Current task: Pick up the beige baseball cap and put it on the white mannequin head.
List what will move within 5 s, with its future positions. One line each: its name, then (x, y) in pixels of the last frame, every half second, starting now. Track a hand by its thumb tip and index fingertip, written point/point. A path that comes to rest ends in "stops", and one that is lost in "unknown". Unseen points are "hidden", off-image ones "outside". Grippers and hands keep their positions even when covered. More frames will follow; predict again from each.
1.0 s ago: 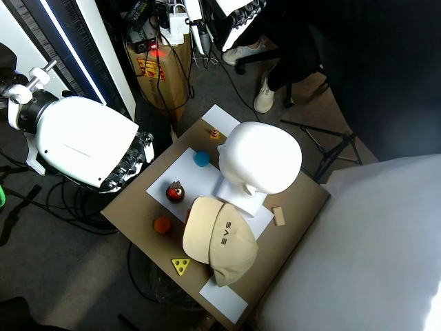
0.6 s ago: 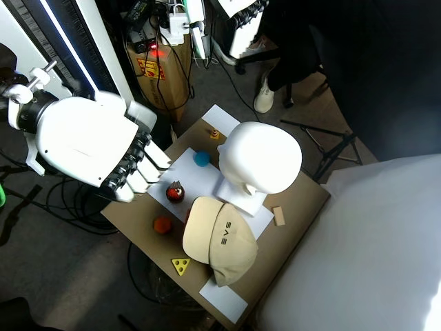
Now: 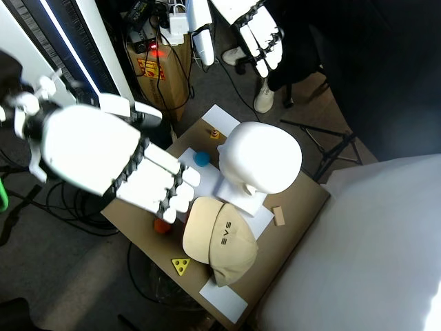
beige baseball cap: (220, 239) (220, 239) (220, 239) (220, 239) (220, 239) (220, 239) (220, 239) (214, 238) (223, 254) (258, 249) (311, 230)
left robot hand: (159, 117)/(197, 180) (163, 172)/(205, 199) (185, 195)/(223, 201) (193, 207)/(225, 214) (201, 219)/(228, 228) (204, 223)/(233, 231) (205, 223)/(231, 228) (207, 223)/(218, 221) (232, 238)/(248, 241) (270, 226)/(289, 228) (317, 196)/(337, 192)
right robot hand: (209, 63)/(265, 75) (214, 67)/(270, 73) (220, 76)/(273, 79) (232, 79)/(283, 83) (243, 83)/(293, 88) (241, 87)/(289, 92) (240, 90)/(287, 96) (238, 93)/(285, 101) (238, 93)/(285, 101) (239, 91)/(285, 100) (241, 89)/(285, 96)

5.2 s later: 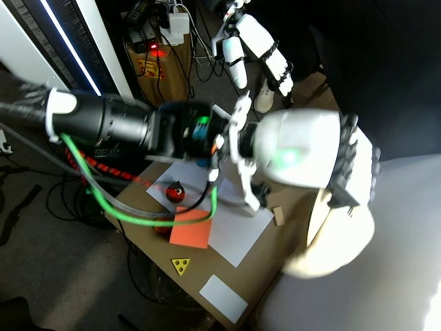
beige baseball cap: (332, 222) (317, 180) (293, 159) (277, 152) (269, 152) (266, 153) (265, 153) (262, 152) (259, 152) (253, 149) (253, 149)
left robot hand: (336, 183)/(356, 178) (309, 143)/(328, 137) (268, 122)/(285, 116) (246, 118)/(260, 112) (234, 122)/(248, 114) (232, 125)/(246, 117) (230, 126)/(245, 117) (222, 122)/(244, 113) (214, 119)/(242, 107) (188, 114)/(225, 114) (163, 85)/(221, 121)
right robot hand: (242, 88)/(285, 95) (242, 87)/(285, 89) (244, 80)/(290, 87) (245, 79)/(292, 88) (246, 82)/(290, 90) (243, 88)/(287, 97) (242, 89)/(287, 99) (243, 90)/(287, 99) (243, 91)/(287, 100) (248, 88)/(296, 95) (244, 76)/(293, 81)

